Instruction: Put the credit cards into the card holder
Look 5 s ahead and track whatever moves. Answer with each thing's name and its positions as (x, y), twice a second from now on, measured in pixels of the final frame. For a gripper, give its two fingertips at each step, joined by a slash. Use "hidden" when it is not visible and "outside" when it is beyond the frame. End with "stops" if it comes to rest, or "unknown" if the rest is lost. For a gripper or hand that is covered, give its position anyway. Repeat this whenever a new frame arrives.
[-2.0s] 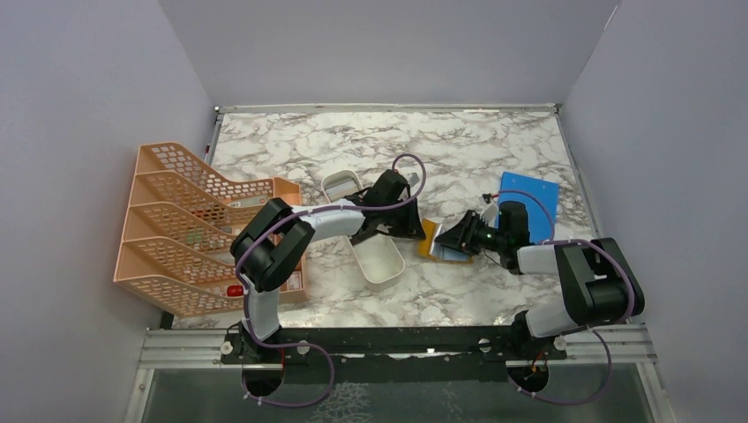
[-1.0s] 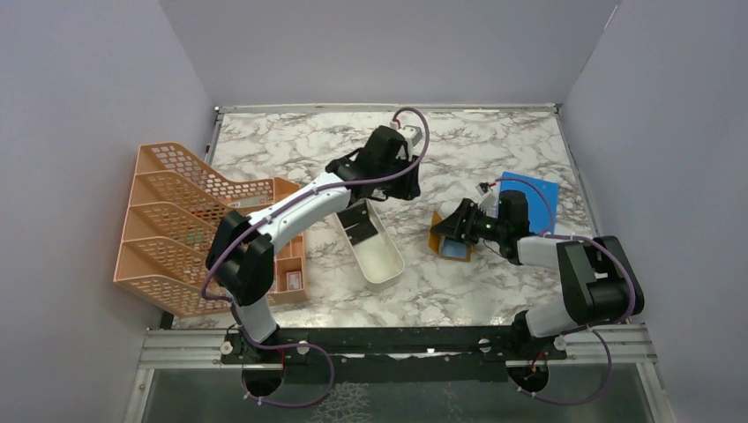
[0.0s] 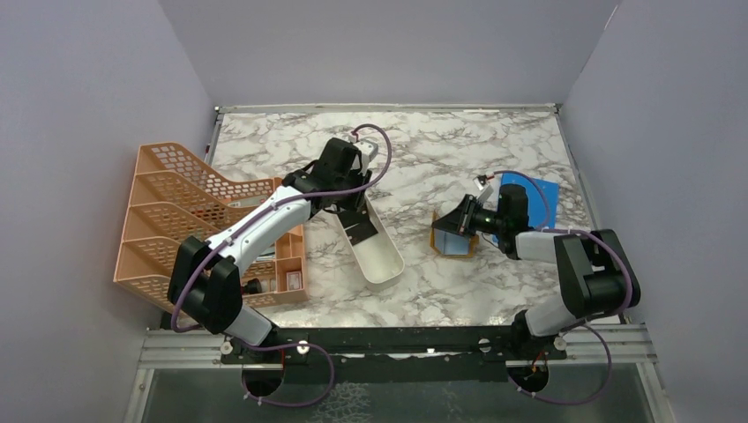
black credit card: (353, 214) (353, 214) (353, 214) (353, 214) (353, 214) hidden hidden (354, 208) (387, 189) (430, 209) (433, 218)
robot's left gripper: (354, 198)/(362, 202) (352, 198)/(360, 203) (346, 202)/(359, 214) (342, 192)/(357, 209) (347, 197)/(356, 208) (351, 199)/(352, 201) (350, 196)/(351, 197) (358, 193)/(358, 193) (389, 185)/(389, 185) (432, 203)/(432, 203) (433, 217)/(433, 217)
robot's right gripper: (433, 223)/(434, 224) (435, 223)/(438, 225) (440, 229)/(443, 230) (440, 229)/(443, 230) (440, 229)/(443, 230) (440, 229)/(442, 230) (439, 229)/(442, 230) (438, 227)/(441, 229) (443, 227)/(448, 229) (442, 235)/(447, 237) (441, 241)/(446, 243)

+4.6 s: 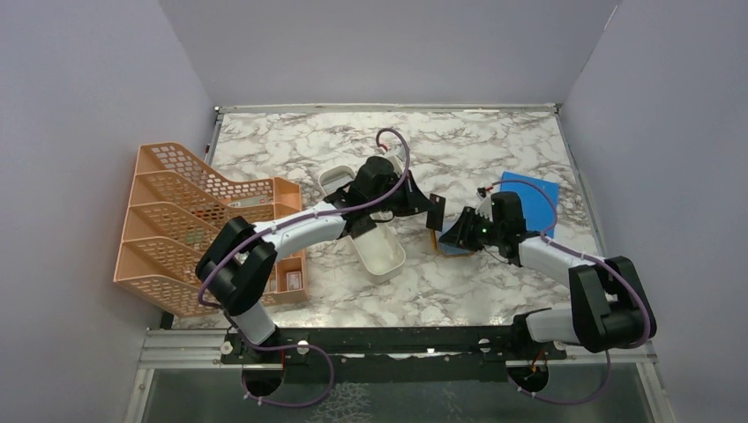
orange card holder with clear sleeves: (455, 237) (455, 236) (456, 235) (459, 235) (459, 234) (451, 238) (449, 237) (448, 236) (444, 236) (441, 237) (437, 237)
black credit card: (436, 211) (432, 220) (429, 229) (431, 227) (434, 224) (440, 231) (440, 229) (444, 216) (440, 218) (434, 222) (428, 228)
robot's left gripper: (434, 206)/(434, 206) (430, 219)/(430, 219) (426, 223)/(426, 223) (429, 220)/(429, 220) (433, 217)/(433, 217) (440, 225)/(440, 225) (436, 224)/(436, 224) (443, 211)/(443, 211) (435, 212)/(435, 212) (430, 214)/(430, 214) (426, 221)/(426, 221)
robot's right gripper: (441, 239)/(446, 241) (442, 241)/(447, 243) (455, 221)/(462, 223) (459, 216)/(471, 218) (465, 222)/(479, 224) (456, 227)/(467, 232) (460, 228)/(470, 231) (462, 234)/(471, 238) (458, 236)/(466, 241) stops

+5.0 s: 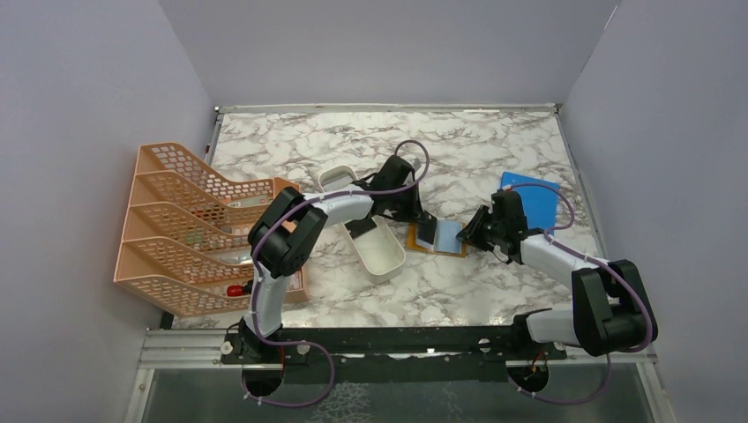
robot's left gripper: (426, 221)/(426, 221) (427, 222)/(427, 222) (428, 224)/(428, 224) (431, 223)/(431, 223) (433, 224)/(433, 224) (433, 225)/(433, 225) (430, 225)/(430, 225) (431, 226)/(431, 226) (436, 228)/(436, 228) stops

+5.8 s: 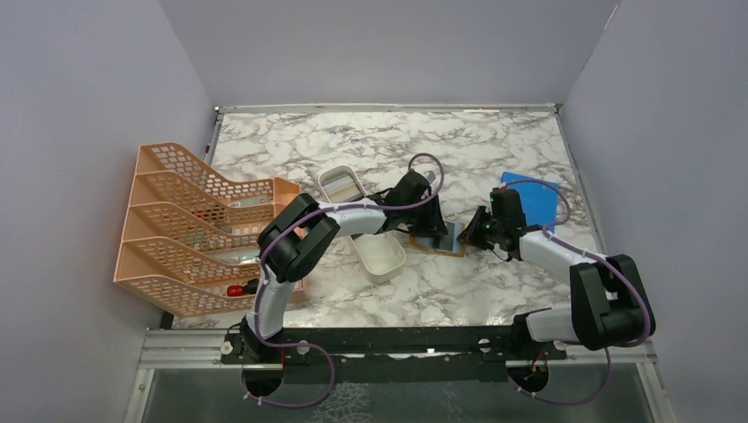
robot's left gripper: (438, 233)/(447, 233) (444, 233)/(453, 232) (443, 229)/(452, 229) (441, 228)/(445, 228) (430, 202)/(437, 204) (435, 207)/(436, 208) (446, 219)/(446, 220) (431, 220)/(431, 220) stops
robot's right gripper: (459, 237)/(462, 239) (459, 237)/(462, 239) (460, 237)/(463, 239) (462, 236)/(466, 238) (457, 232)/(464, 235) (452, 232)/(461, 236) (451, 233)/(460, 238) (451, 231)/(460, 236) (449, 229)/(459, 235) (442, 229)/(451, 235) (440, 230)/(448, 236)

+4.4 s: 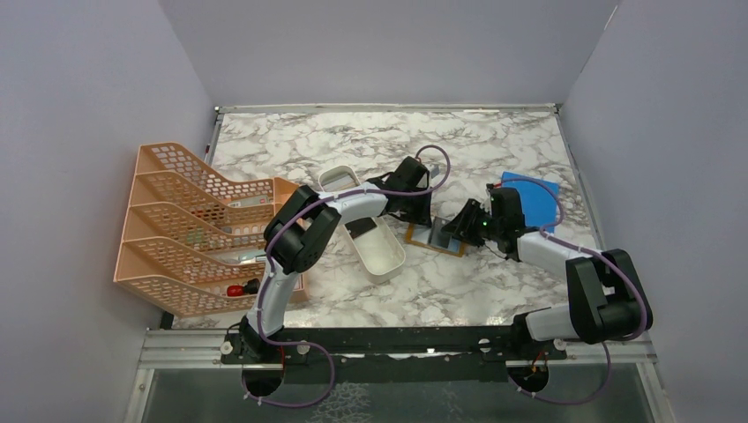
robot's left gripper: (431, 225)/(431, 225) (431, 225)/(431, 225) (431, 225)/(431, 225) (432, 226)/(432, 226) (433, 227)/(433, 227) (433, 227)/(433, 227) (435, 229)/(435, 229) (435, 230)/(435, 230) (434, 228)/(435, 228) (425, 203)/(427, 203) (401, 185)/(408, 188)
robot's right gripper: (443, 229)/(452, 234) (439, 229)/(448, 235) (440, 225)/(447, 232) (440, 220)/(448, 227) (450, 227)/(460, 233) (446, 228)/(455, 234) (442, 227)/(448, 231) (437, 222)/(444, 226) (431, 220)/(438, 225) (430, 222)/(437, 226) (438, 223)/(447, 226)

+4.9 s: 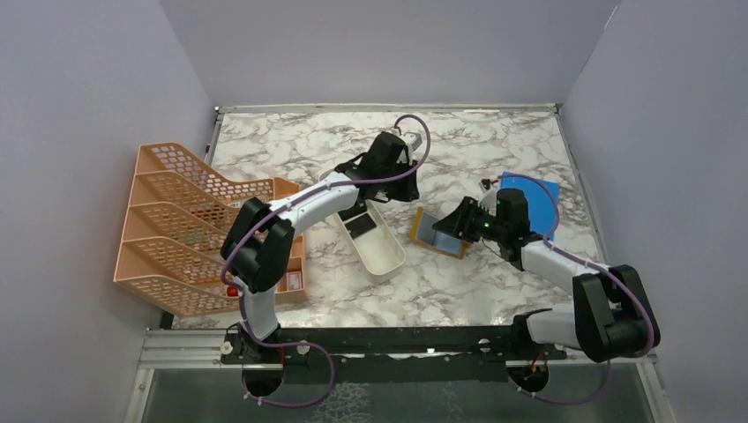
robot's left gripper: (414, 194)/(417, 195) (376, 175)/(391, 187) (354, 186)/(370, 203) (344, 194)/(357, 211) (343, 194)/(353, 207) (342, 193)/(346, 199) (343, 190)/(347, 196) (339, 187)/(352, 205) (341, 193)/(348, 203) stops
robot's right gripper: (434, 225)/(442, 229) (445, 226)/(455, 230) stops

